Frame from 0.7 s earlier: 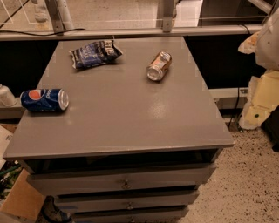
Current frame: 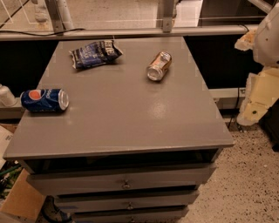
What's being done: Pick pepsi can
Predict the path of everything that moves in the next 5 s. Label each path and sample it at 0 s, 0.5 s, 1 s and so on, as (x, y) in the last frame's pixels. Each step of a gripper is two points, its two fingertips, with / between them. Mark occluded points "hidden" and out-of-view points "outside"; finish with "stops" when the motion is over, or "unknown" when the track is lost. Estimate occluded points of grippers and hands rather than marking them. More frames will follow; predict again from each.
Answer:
robot gripper: (245, 123)/(250, 77) (216, 113)/(218, 69) (177, 112)/(178, 68) (144, 113)/(145, 69) (134, 111)/(136, 70) (104, 117)/(101, 80) (78, 124)/(74, 88) (60, 129)/(56, 93) (52, 129)/(50, 94) (51, 129)/(51, 95) (44, 126)/(46, 93)

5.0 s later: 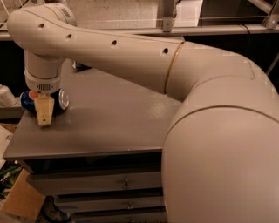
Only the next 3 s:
blue Pepsi can: (44, 100) (45, 99) (42, 92) (35, 82) (29, 73) (33, 67) (41, 58)
robot gripper: (44, 126)/(46, 93) (44, 116)/(44, 96) (40, 107)/(40, 92) (33, 98)/(34, 83) (26, 89)/(28, 75) (29, 82)/(32, 68) (35, 72)/(38, 60)

